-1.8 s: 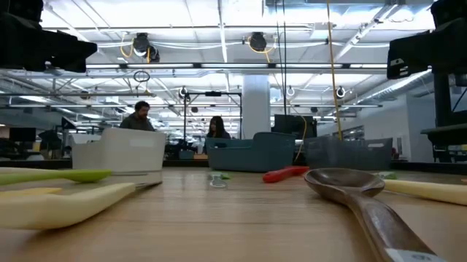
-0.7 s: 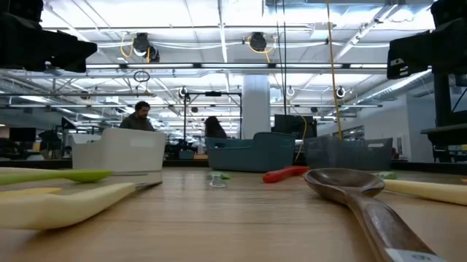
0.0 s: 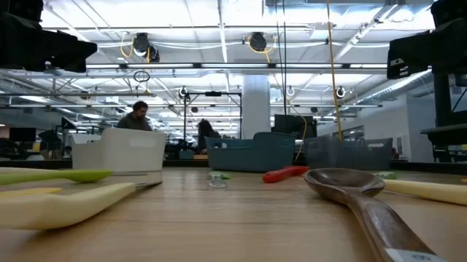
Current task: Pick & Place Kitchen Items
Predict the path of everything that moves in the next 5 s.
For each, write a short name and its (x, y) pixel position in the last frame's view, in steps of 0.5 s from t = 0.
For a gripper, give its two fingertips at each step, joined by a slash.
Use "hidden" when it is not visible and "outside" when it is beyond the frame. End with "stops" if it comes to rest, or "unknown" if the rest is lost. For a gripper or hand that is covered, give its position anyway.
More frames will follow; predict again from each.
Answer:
robot's left gripper: (95, 46)/(75, 41) (95, 46)/(75, 41) (95, 46)/(75, 41) (95, 46)/(75, 41) (95, 46)/(75, 41) (95, 46)/(75, 41) (95, 46)/(75, 41) (102, 36)/(86, 27) (103, 19)/(89, 4) (113, 28)/(108, 16) (139, 34)/(137, 23)
robot's right gripper: (397, 69)/(397, 69) (397, 69)/(397, 69) (397, 69)/(397, 69) (397, 69)/(397, 69) (397, 69)/(397, 69) (397, 69)/(397, 69) (397, 69)/(397, 69) (397, 66)/(396, 66) (396, 24)/(396, 24) (369, 33)/(369, 34) (354, 33)/(352, 41)

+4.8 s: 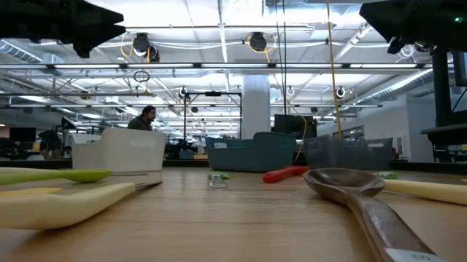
cream-handled knife: (35, 172) (35, 172) (35, 172) (35, 172) (42, 164) (79, 125) (109, 94) (110, 96) (104, 109) (108, 127) (111, 141)
robot's left gripper: (127, 28)/(125, 17) (138, 65)/(137, 57) (70, 140)/(73, 136) (52, 166)/(52, 169) (51, 177)/(51, 177) (108, 127)/(107, 127) (116, 93)/(116, 93) (113, 103)/(112, 103) (100, 114)/(99, 114) (114, 134)/(112, 134) (113, 146)/(110, 147)
robot's right gripper: (362, 26)/(361, 30) (342, 29)/(341, 38) (326, 44)/(326, 50) (317, 66)/(318, 71) (316, 70)/(317, 74) stops

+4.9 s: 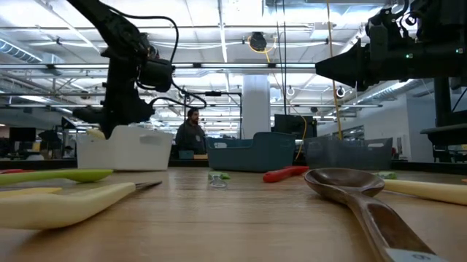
cream-handled knife: (71, 204) (71, 204) (71, 204) (71, 204) (71, 204) (71, 204) (71, 204) (86, 197) (113, 187) (130, 180) (127, 179)
clear plastic utensil with green tape: (218, 180) (218, 180) (218, 180) (218, 180) (218, 180) (218, 180) (218, 180) (218, 180) (221, 180) (226, 180) (235, 179)
robot's left gripper: (113, 146)/(110, 147) (115, 145)/(109, 148) (117, 138)/(108, 142) (131, 104)/(130, 105) (142, 91)/(145, 86) (149, 105)/(152, 94) (133, 149)/(143, 135) (117, 200)/(131, 193) (151, 194)/(156, 195) (137, 196)/(139, 199) (142, 186)/(142, 187)
robot's right gripper: (316, 70)/(317, 74) (316, 71)/(317, 75) (316, 71)/(317, 75) (316, 72)/(317, 76) (316, 71)/(317, 77) (316, 80)/(317, 85) (318, 84)/(319, 90) (318, 86)/(319, 92) (319, 90)/(319, 95) stops

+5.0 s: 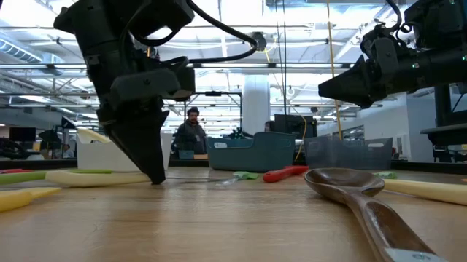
cream-handled knife: (127, 179) (129, 104) (113, 106) (101, 110) (112, 137) (124, 141) (119, 145) stops
green plastic spoon: (57, 176) (18, 175) stops
robot's left gripper: (142, 186)/(142, 187) (146, 105)/(146, 105) (125, 110)/(125, 111) (108, 116)/(108, 116) (111, 139)/(109, 139) (126, 141)/(122, 143) (134, 130)/(127, 133) (165, 89)/(166, 90) (176, 79)/(179, 76) stops
robot's right gripper: (319, 91)/(320, 97) (319, 91)/(320, 96) (319, 91)/(320, 97) (319, 91)/(320, 97) (319, 91)/(320, 96) (319, 91)/(320, 97) (319, 90)/(319, 96) (315, 18)/(309, 31) (306, 55)/(302, 70) (395, 162)/(390, 171) (367, 188)/(366, 193)

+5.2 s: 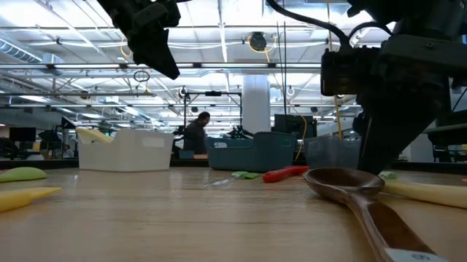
cream-handled knife: (407, 190) (403, 183) (403, 182) (402, 182) (400, 169) (357, 109) (282, 40) (259, 34) (250, 31) (245, 32) (243, 35)
robot's left gripper: (177, 78)/(178, 76) (176, 79)/(178, 76) (175, 80)/(177, 77) (175, 80)/(177, 77) (175, 80)/(177, 76) (177, 78)/(179, 75) (216, 37)/(217, 33) (223, 49)/(224, 46) (227, 42)/(229, 33) (253, 48)/(257, 40) (254, 55)/(255, 53)
robot's right gripper: (368, 189)/(365, 192) (379, 178)/(373, 178) (384, 183)/(383, 185) (392, 199)/(391, 199) (391, 200)/(390, 200) (327, 104)/(326, 105) (268, 5)/(267, 7) (240, 23)/(240, 25) (240, 13)/(239, 14) (240, 11)/(240, 12) (239, 18)/(239, 20)

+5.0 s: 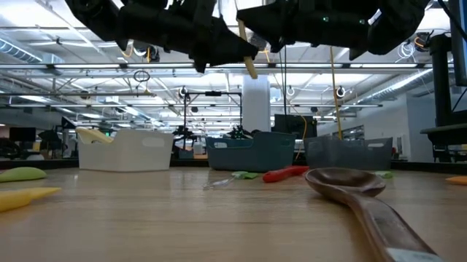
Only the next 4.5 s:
cream-handled knife: (243, 35) (204, 47) (165, 52) (111, 98) (115, 125) hidden hidden hidden hidden hidden
robot's left gripper: (254, 55)/(255, 53) (206, 74)/(207, 72) (152, 76)/(151, 78) (106, 103)/(103, 105) (110, 121)/(106, 121) (119, 127)/(108, 129) (121, 117)/(113, 122) (160, 86)/(162, 87) (178, 80)/(179, 78) (185, 80)/(186, 79)
robot's right gripper: (239, 18)/(239, 20) (242, 64)/(242, 70) (243, 68)/(243, 74) (243, 69)/(244, 75) (244, 73)/(245, 79) (245, 76)/(245, 81) (245, 76)/(245, 81) (250, 89)/(250, 94) (277, 134)/(269, 131) (286, 182)/(276, 178)

